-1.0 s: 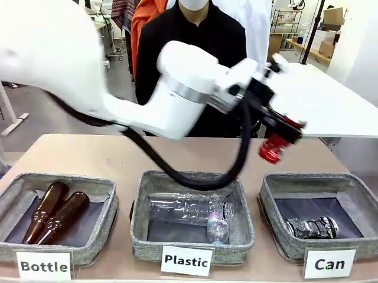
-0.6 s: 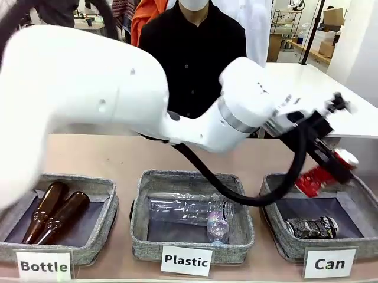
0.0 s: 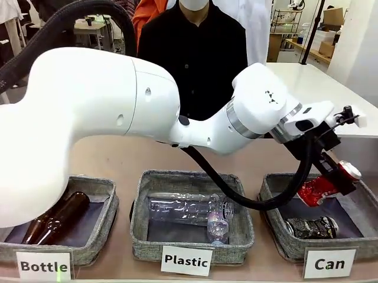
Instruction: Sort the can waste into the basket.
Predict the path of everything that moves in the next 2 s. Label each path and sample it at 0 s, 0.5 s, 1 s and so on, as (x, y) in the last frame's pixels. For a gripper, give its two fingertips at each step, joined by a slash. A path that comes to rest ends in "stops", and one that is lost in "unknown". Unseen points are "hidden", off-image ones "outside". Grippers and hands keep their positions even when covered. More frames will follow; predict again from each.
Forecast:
red soda can: (328, 184) (324, 189) (321, 194) (318, 199) (316, 204)
robot's left gripper: (357, 198)/(352, 192) (348, 200)/(341, 186) (347, 191)/(335, 172) (278, 150)/(265, 141) (178, 127)/(168, 131)
robot's right gripper: outside outside outside outside (346, 166)/(332, 143)

